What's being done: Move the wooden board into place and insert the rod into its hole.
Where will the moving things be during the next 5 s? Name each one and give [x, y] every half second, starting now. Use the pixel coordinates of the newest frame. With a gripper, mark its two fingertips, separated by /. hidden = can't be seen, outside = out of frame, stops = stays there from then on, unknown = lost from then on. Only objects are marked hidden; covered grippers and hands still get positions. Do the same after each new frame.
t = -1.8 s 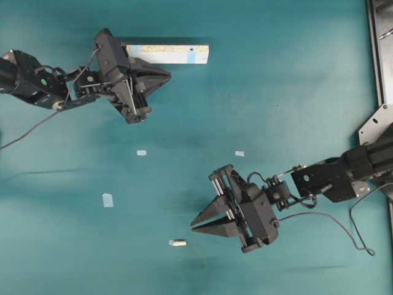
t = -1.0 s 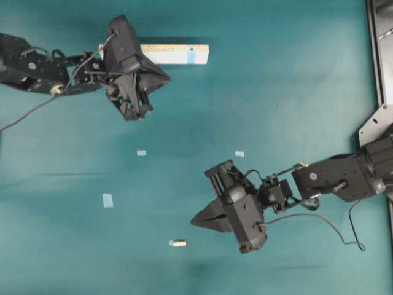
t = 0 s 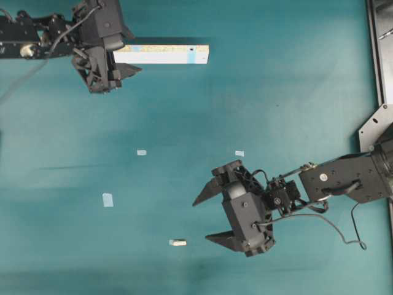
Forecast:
white wooden board: [154, 54] [154, 54] [154, 54] [154, 55] [158, 62] [178, 87] [199, 111] [226, 132] [247, 146] [255, 150] [257, 151]
robot's left gripper: [134, 33]/[144, 72] [138, 34]/[144, 73] [143, 38]/[149, 74] [144, 45]/[148, 72] [145, 52]/[147, 63] [143, 53]/[145, 64] [158, 87]/[159, 99] [209, 131]/[211, 142] [235, 139]/[237, 151] [242, 148]/[243, 159] [245, 148]/[246, 159]
robot's right gripper: [208, 246]/[195, 202] [208, 246]/[194, 203] [208, 248]/[194, 205] [200, 253]/[185, 207] [174, 240]/[161, 185] [174, 240]/[161, 186] [174, 240]/[160, 185] [171, 241]/[157, 185] stops

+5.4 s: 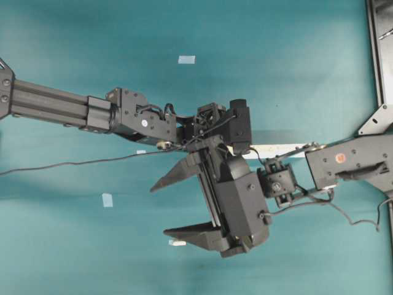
robot's left gripper: [244, 137]/[247, 170] [241, 135]/[244, 168] [214, 137]/[216, 171] [205, 137]/[207, 170] [209, 134]/[211, 167] [201, 133]/[203, 165] [204, 133]/[206, 165] stops
robot's right gripper: [169, 243]/[154, 186] [169, 243]/[154, 186] [171, 244]/[156, 188] [173, 258]/[161, 206] [182, 265]/[172, 216] [180, 271]/[173, 225] [173, 269]/[173, 225] [170, 264]/[174, 221] [170, 259]/[173, 226] [170, 253]/[172, 232] [170, 252]/[172, 233]

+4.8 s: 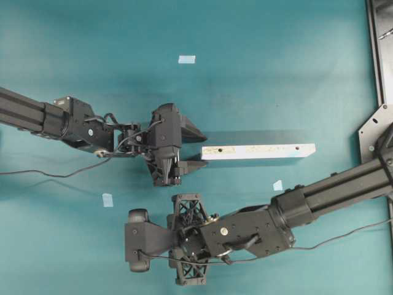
short wooden rod: hidden hidden hidden hidden hidden [220, 165] [220, 153] [219, 141] stops
robot's left gripper: [205, 133]/[207, 165] [205, 133]/[207, 165] [205, 134]/[207, 165] [204, 134]/[206, 165] [208, 134]/[210, 166] [215, 135]/[217, 166] [217, 143]/[218, 156] stops
robot's right gripper: [170, 253]/[172, 233] [170, 246]/[171, 240] [167, 246]/[168, 240] [167, 244]/[167, 237] [201, 200]/[201, 194] [228, 159]/[228, 153] [239, 145]/[238, 139] [225, 138]/[225, 133] [221, 141]/[221, 135] [219, 142]/[219, 137] [219, 144]/[218, 139]

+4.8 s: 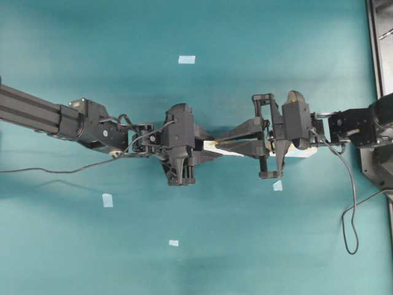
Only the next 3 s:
white wooden board: [260, 149] [263, 148] [267, 148] stops
short wooden rod: [216, 143] [222, 143] [229, 143] stops
robot's right gripper: [219, 144]/[219, 138] [219, 145]/[219, 140] [234, 144]/[233, 139] [234, 145]/[234, 140] [235, 143]/[235, 138] [227, 157]/[227, 123] [231, 149]/[232, 113]

